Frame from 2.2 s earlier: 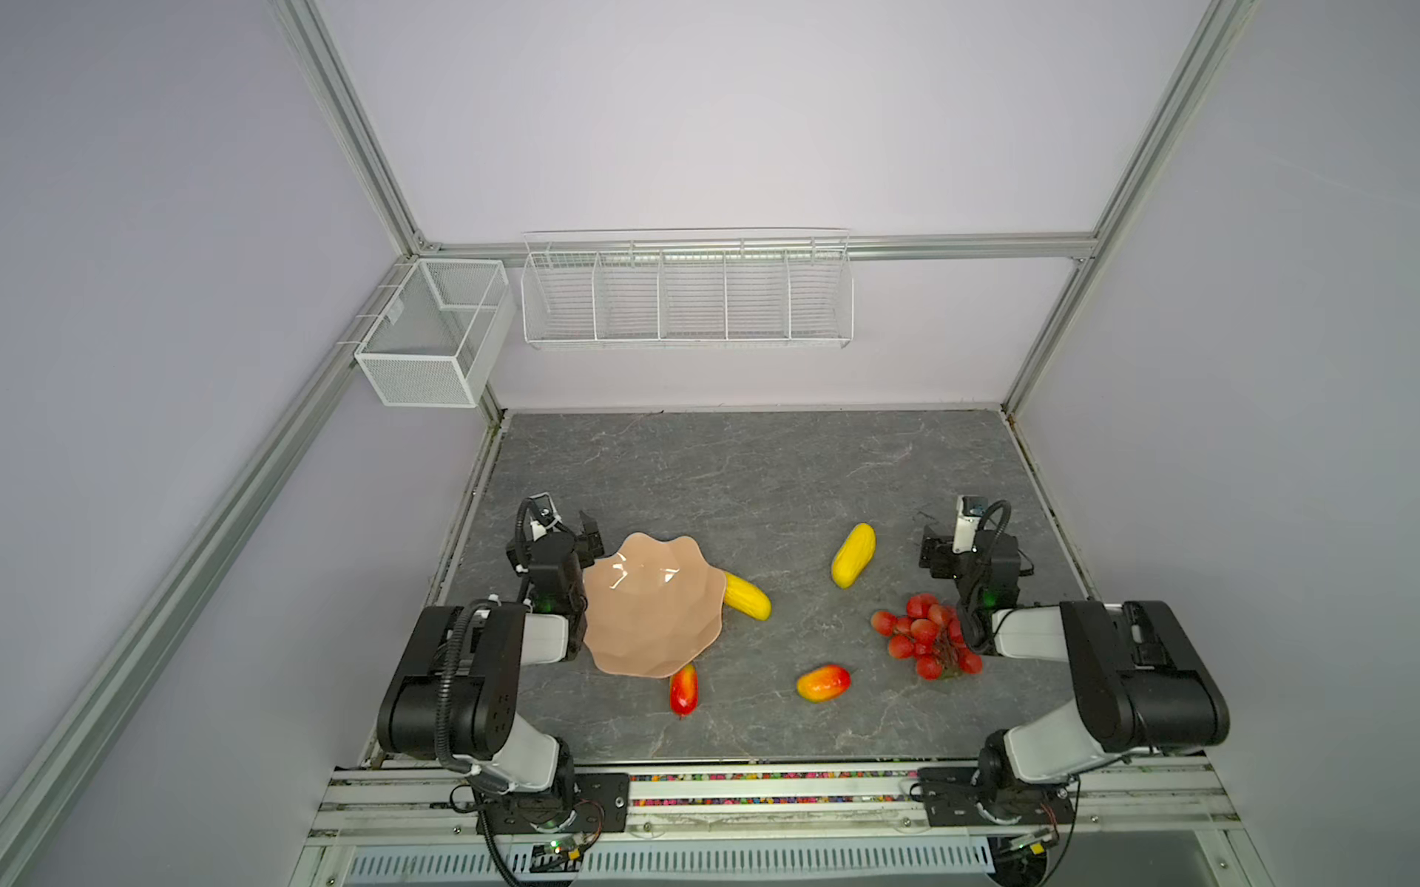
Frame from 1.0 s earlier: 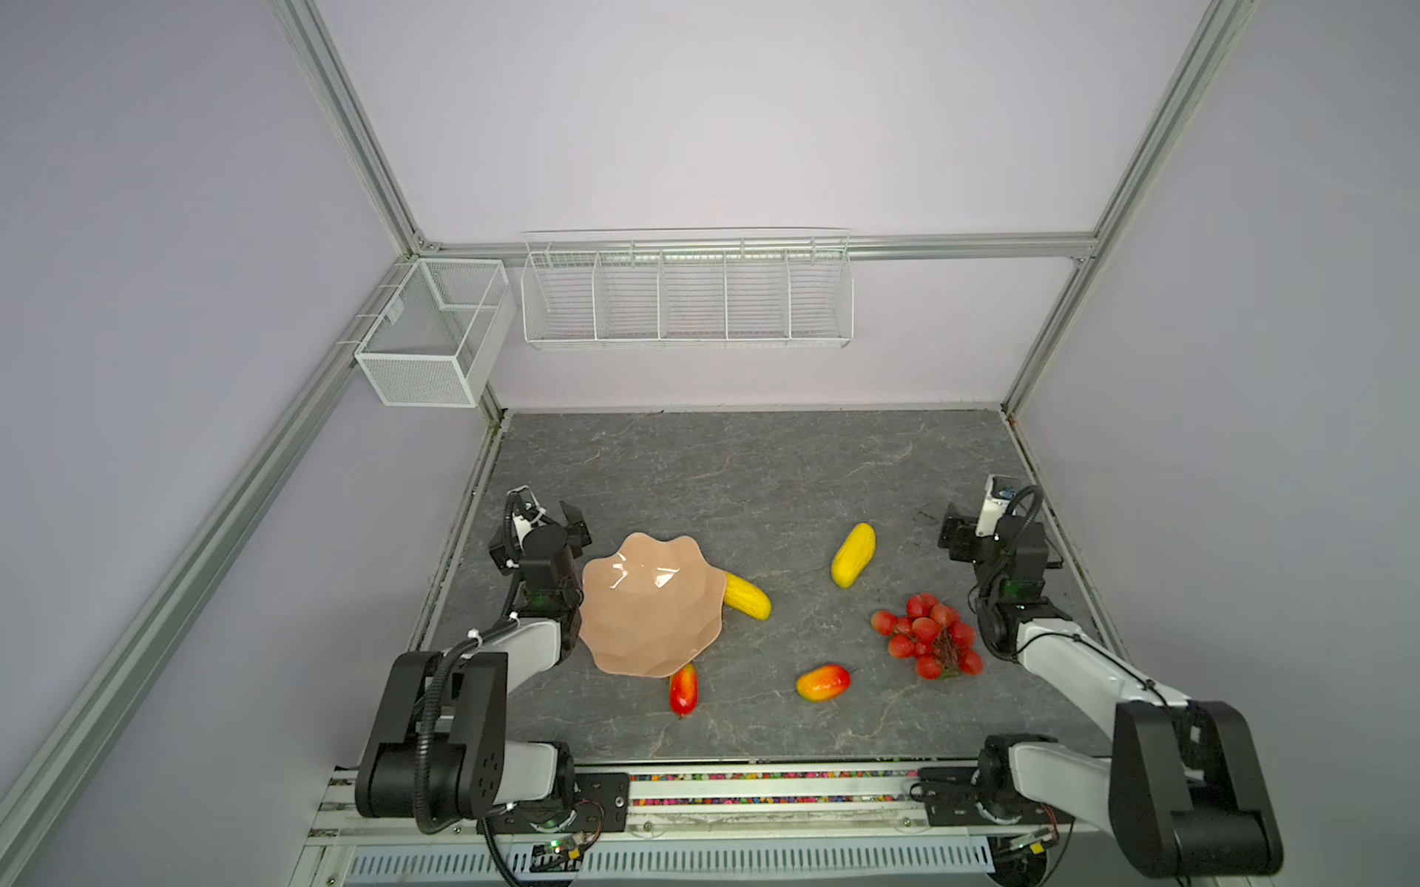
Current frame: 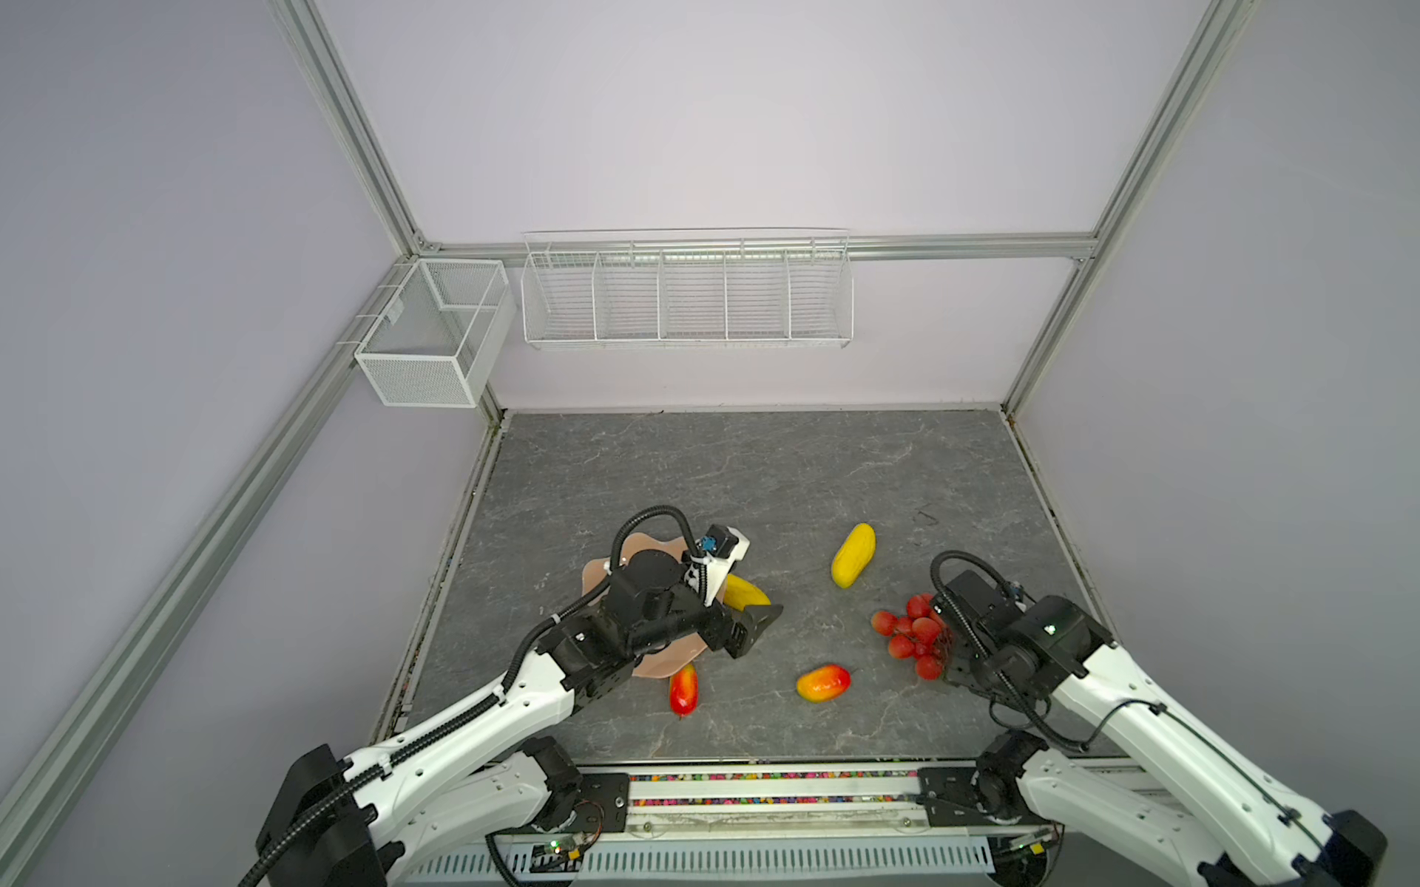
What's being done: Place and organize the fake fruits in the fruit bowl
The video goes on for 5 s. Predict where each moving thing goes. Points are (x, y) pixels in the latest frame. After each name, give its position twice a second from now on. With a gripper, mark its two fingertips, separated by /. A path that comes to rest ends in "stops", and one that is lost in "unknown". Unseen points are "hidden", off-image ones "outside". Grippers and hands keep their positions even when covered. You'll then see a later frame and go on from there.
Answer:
red lychee bunch: (927, 634) (926, 635) (927, 637) (905, 595) (777, 561) (651, 582) (650, 606) stops
left gripper: (745, 581)/(783, 608) (764, 608)/(797, 640) (754, 604)/(789, 633) (709, 573)/(748, 591) (621, 569)/(665, 572) (563, 596)/(613, 590) (572, 588)/(623, 579) (599, 588)/(650, 584) (648, 590)/(692, 599) stops
right gripper: (936, 661)/(967, 628) (923, 657)/(943, 628) (925, 652)/(938, 633) (913, 608)/(920, 590) (795, 569)/(795, 553) (671, 582)/(668, 569) (669, 605)/(662, 585) (692, 616)/(680, 581) (746, 612)/(750, 572) (752, 601)/(759, 567) (759, 589)/(769, 563)

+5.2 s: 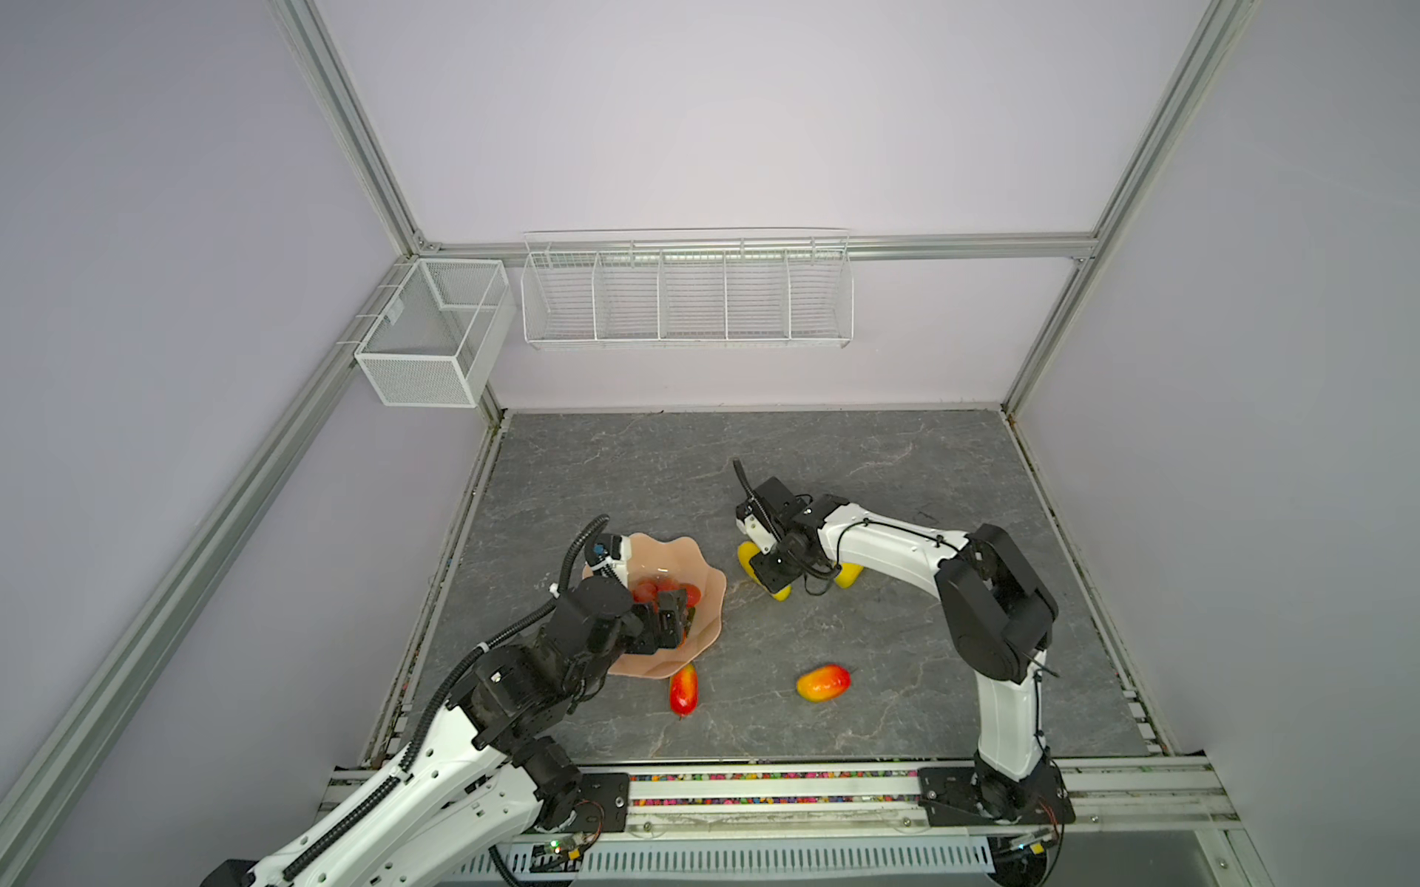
yellow mango: (763, 570) (706, 536) (653, 552) (651, 565) stops
yellow mango: (854, 554) (854, 554) (854, 554) (854, 554) (854, 554) (854, 554) (849, 556) (775, 560) (717, 581) (697, 598) (699, 597)
left gripper: (641, 588)/(683, 597) (597, 588)/(645, 586) (583, 594)/(633, 593) (587, 595)/(636, 597) (636, 587)/(680, 591) (685, 573)/(727, 582) (676, 577)/(721, 584) (653, 589)/(696, 595) (633, 597)/(678, 602) (622, 601)/(674, 605) (650, 599)/(697, 605)
right gripper: (761, 585)/(772, 561) (708, 553)/(718, 527) (662, 568)/(670, 542) (658, 578)/(667, 551) (728, 528)/(731, 495) (821, 544)/(865, 546) (831, 554)/(867, 559) (764, 565)/(791, 558) (706, 584)/(732, 576) (684, 598)/(713, 591) (719, 603)/(720, 565)

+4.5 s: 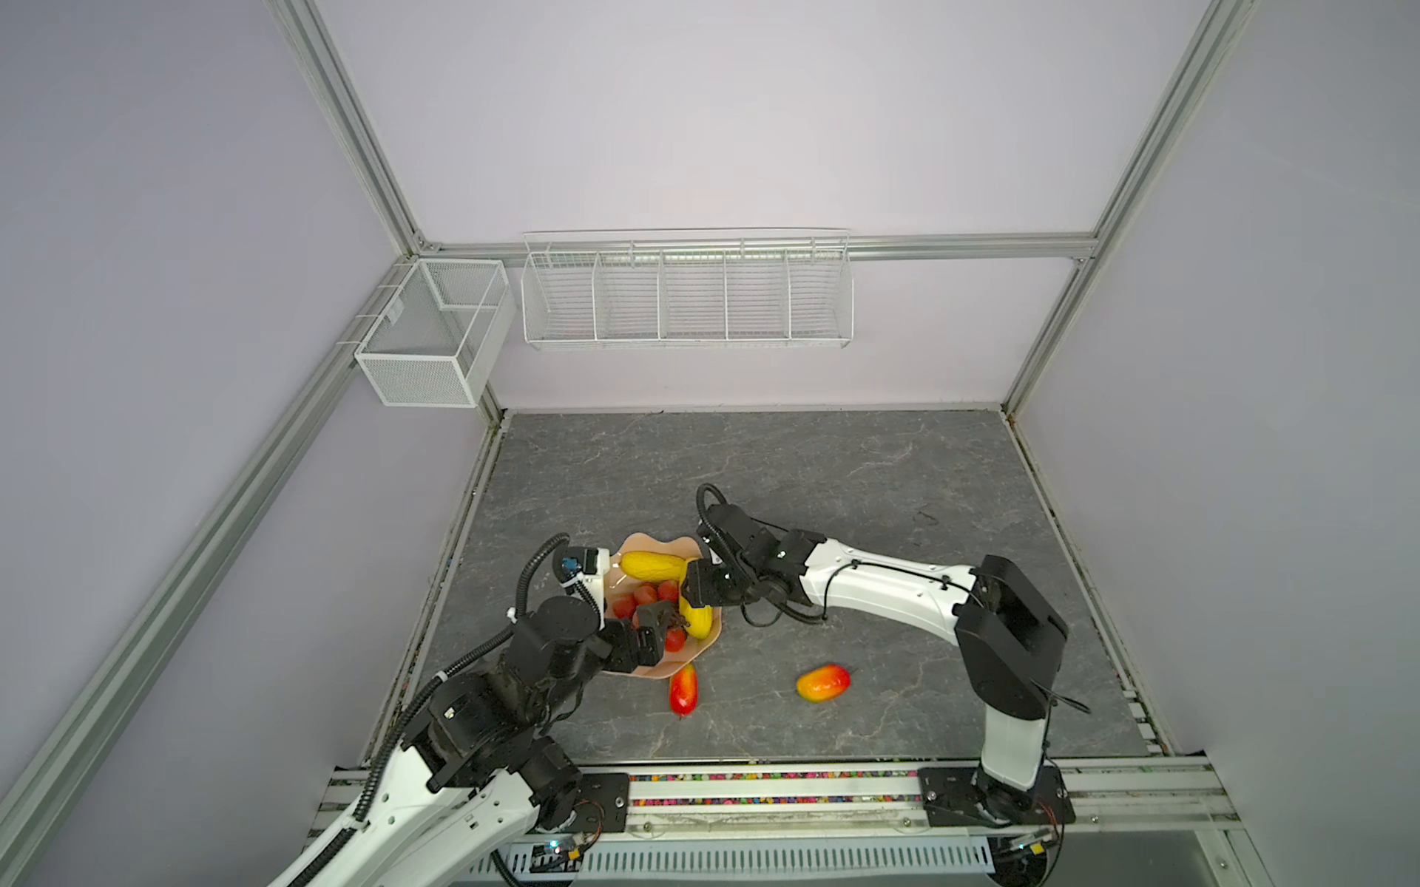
red-orange mango: (823, 683) (823, 683) (823, 683) (823, 683) (824, 682) (829, 678) (766, 584) hidden (601, 603) stops
left gripper: (621, 601)/(674, 605) (652, 599)/(699, 605) (749, 643)/(774, 667) (812, 661)/(825, 701) (830, 661)/(839, 701) (830, 661)/(841, 692) (760, 570)/(781, 595) (629, 582)/(660, 593) (587, 602)/(622, 607) (580, 600)/(628, 604) (607, 577)/(650, 591)
right gripper: (683, 599)/(712, 592) (721, 603)/(721, 563) (837, 677)/(831, 637) (903, 719)/(890, 680) (911, 723)/(895, 685) (906, 714)/(891, 675) (845, 668)/(823, 630) (770, 636)/(739, 605) (750, 630)/(715, 603) (752, 656)/(718, 635) (710, 718)/(685, 689)

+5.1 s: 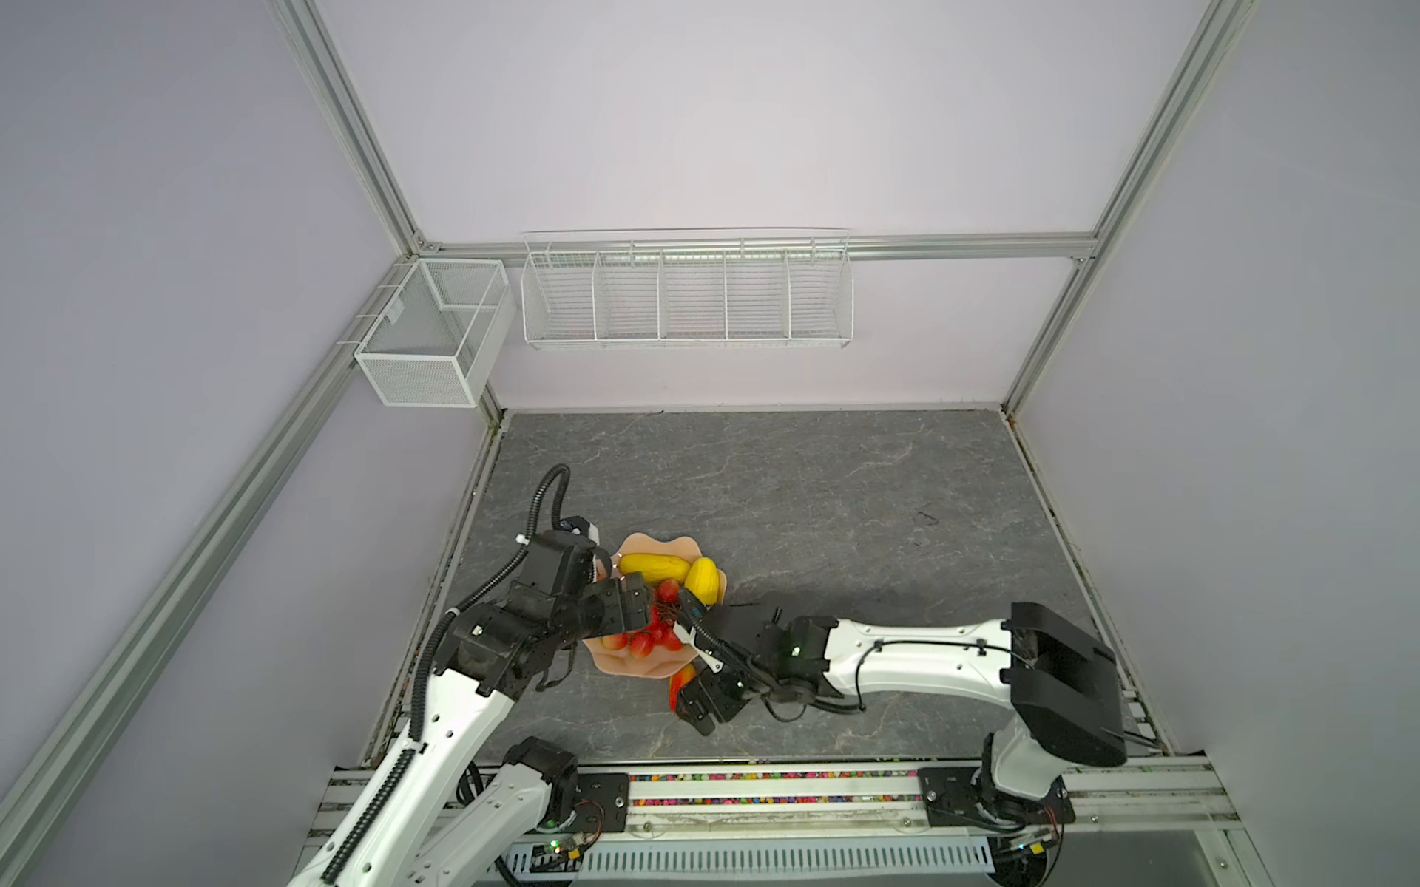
red-orange mango: (683, 687) hidden hidden hidden (702, 687) (661, 654) stops
left gripper: (615, 572)/(654, 588) (594, 602)/(632, 611) (586, 614)/(624, 621) (582, 611)/(622, 617) (573, 609)/(615, 612) (552, 615)/(594, 614) (548, 615)/(590, 612) (541, 598)/(586, 594) (539, 570)/(589, 567) (537, 542)/(592, 540) (542, 524)/(599, 522)
right gripper: (699, 732)/(677, 701) (680, 714)/(674, 680) (674, 704)/(686, 681) (687, 705)/(706, 687) (696, 701)/(715, 682) (660, 669)/(672, 642) (649, 663)/(662, 634) (680, 656)/(693, 620) (791, 597)/(823, 576) (903, 538)/(952, 532) (922, 536)/(975, 536)

